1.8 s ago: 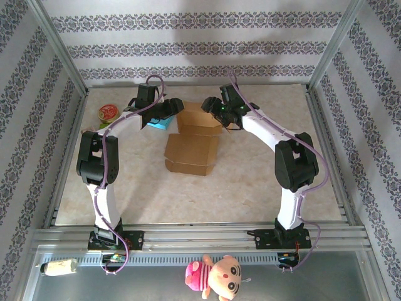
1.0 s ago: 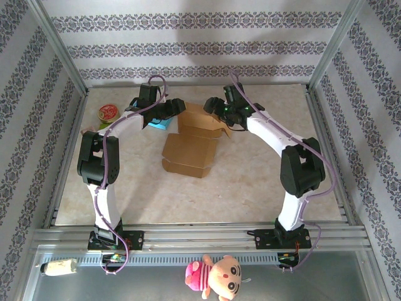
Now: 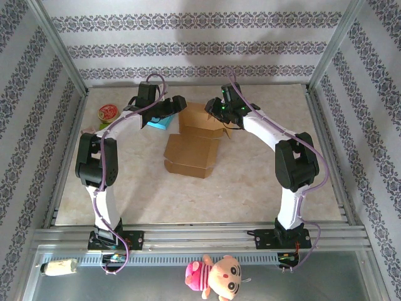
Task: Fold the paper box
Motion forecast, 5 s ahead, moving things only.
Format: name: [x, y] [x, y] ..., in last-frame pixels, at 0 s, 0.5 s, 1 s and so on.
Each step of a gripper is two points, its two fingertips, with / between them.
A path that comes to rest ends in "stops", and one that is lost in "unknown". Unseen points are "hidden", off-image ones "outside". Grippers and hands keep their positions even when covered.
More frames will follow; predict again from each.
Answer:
brown cardboard box: [195, 140] [196, 140] [196, 139] [198, 138] [198, 138] [197, 139] [197, 140] [200, 138] [201, 138] [204, 137] [206, 136]
robot's left gripper: [174, 110]/[186, 105] [178, 111]/[186, 106] [179, 111]/[186, 107] [179, 111]/[186, 107] [179, 111]/[187, 107] [180, 111]/[187, 107] [179, 111]/[187, 107] [163, 109]/[178, 105] [213, 150]/[213, 150] [218, 151]/[218, 151] [220, 148]/[220, 148]
robot's right gripper: [208, 108]/[213, 112] [207, 108]/[217, 114] [214, 135]/[228, 142] [212, 132]/[224, 139] [206, 126]/[215, 129] [206, 130]/[221, 133] [221, 126]/[239, 126] [233, 122]/[233, 122] [232, 123]/[233, 123] [234, 125]/[235, 125] [230, 134]/[230, 134]

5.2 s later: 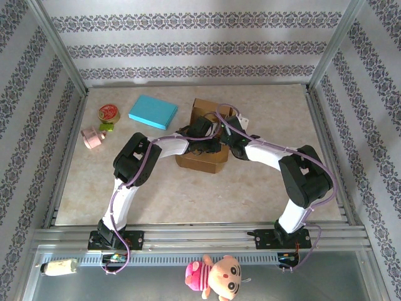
brown cardboard box: [206, 136] [207, 135] [205, 137] [207, 138] [210, 139] [211, 139] [212, 139] [212, 135] [207, 145] [208, 143] [208, 142]
robot's left gripper: [220, 148]/[220, 148] [208, 144]/[216, 144] [177, 97]/[190, 92] [190, 111]/[199, 108] [192, 114]/[198, 111] [191, 114]/[198, 111] [192, 113]/[198, 111] [192, 113]/[199, 111] [187, 119]/[197, 115] stops
robot's right gripper: [229, 135]/[230, 136] [230, 136]/[231, 136] [229, 136]/[230, 136] [227, 137]/[229, 137] [213, 129]/[217, 130] [216, 127]/[231, 127] [227, 131]/[238, 121] [221, 119]/[227, 114] [220, 124]/[222, 123] [219, 122]/[222, 122] [219, 120]/[222, 121]

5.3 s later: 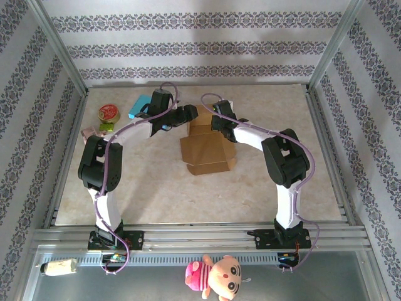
brown cardboard box: [207, 141] [203, 144] [212, 145] [222, 144] [225, 141] [228, 139] [228, 139] [228, 139] [228, 140] [227, 140] [226, 137]
robot's left gripper: [188, 118]/[198, 114] [182, 118]/[193, 113] [182, 118]/[192, 113] [152, 107]/[168, 104] [142, 124]/[159, 120] [146, 119]/[164, 119] [183, 108]/[197, 111] [197, 110]/[208, 111] [205, 116]/[215, 117] [213, 118]/[213, 118] [213, 118]/[213, 118]
robot's right gripper: [220, 121]/[221, 121] [214, 125]/[217, 125] [214, 119]/[215, 119] [216, 111]/[217, 110] [205, 149]/[204, 148] [204, 150]/[201, 137] [248, 111]/[265, 115] [251, 131]/[259, 134] [252, 131]/[260, 134] [256, 130]/[263, 133] [253, 129]/[267, 135]

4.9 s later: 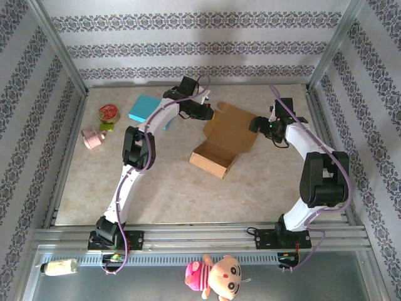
brown cardboard box: [226, 137] [227, 137] [222, 138] [212, 141] [211, 140] [210, 139] [209, 138] [207, 127] [206, 119] [206, 120] [206, 126]
robot's left gripper: [213, 118]/[213, 118] [214, 118]/[214, 118] [202, 102]/[210, 105] [182, 112]/[192, 118] [182, 122]/[188, 125] [181, 126]/[187, 128] [180, 132]/[182, 133] [180, 123]/[180, 123] [185, 111]/[185, 111] [187, 111]/[187, 111] [186, 118]/[187, 117]
robot's right gripper: [253, 128]/[269, 135] [253, 133]/[254, 133] [248, 126]/[248, 126] [230, 119]/[231, 119] [229, 118]/[230, 118] [226, 118]/[226, 117] [226, 116]/[226, 116] [224, 112]/[224, 112] [221, 102]/[221, 102] [221, 112]/[221, 112] [220, 119]/[221, 120]

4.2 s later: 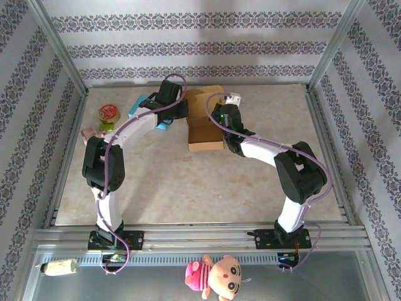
brown cardboard box: [206, 117] [206, 122] [206, 128] [206, 133] stops
robot's left gripper: [184, 111]/[184, 111] [187, 113]/[187, 113] [187, 125]/[190, 124] [184, 137]/[194, 135] [179, 129]/[191, 128] [174, 118]/[186, 112] [187, 128]/[190, 126] [179, 127]/[190, 121] [187, 135]/[190, 133] [175, 131]/[186, 124] [173, 137]/[184, 128]
robot's right gripper: [219, 105]/[219, 105] [221, 116]/[221, 116] [219, 126]/[221, 127] [216, 136]/[225, 137] [217, 126]/[232, 125] [220, 102]/[231, 104] [220, 131]/[226, 133] [216, 120]/[229, 123] [215, 134]/[224, 137] [216, 128]/[223, 131] [217, 133]/[218, 133]

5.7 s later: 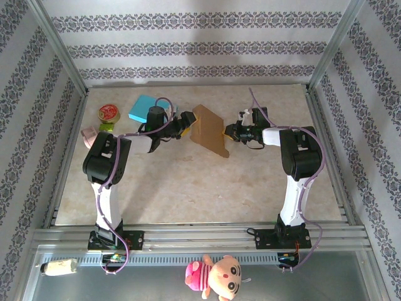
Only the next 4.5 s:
brown cardboard box: [209, 130] [210, 130] [212, 130] [213, 132] [207, 132] [201, 131] [196, 127] [190, 118] [187, 111] [185, 111]
robot's left gripper: [190, 128]/[197, 119] [196, 126]/[204, 118] [197, 123]/[210, 118] [202, 123]/[216, 121] [203, 119]/[221, 119] [201, 128]/[211, 128] [181, 123]/[188, 118] [182, 117]/[187, 109] [181, 114]/[185, 105] [146, 98]/[163, 90]
robot's right gripper: [223, 133]/[224, 134] [223, 135]/[224, 136] [223, 138]/[224, 139] [223, 139]/[224, 140] [223, 139]/[224, 140] [222, 136]/[227, 140] [203, 134]/[219, 120] [192, 136]/[202, 117] [194, 122]/[199, 114] [196, 113]/[200, 103]

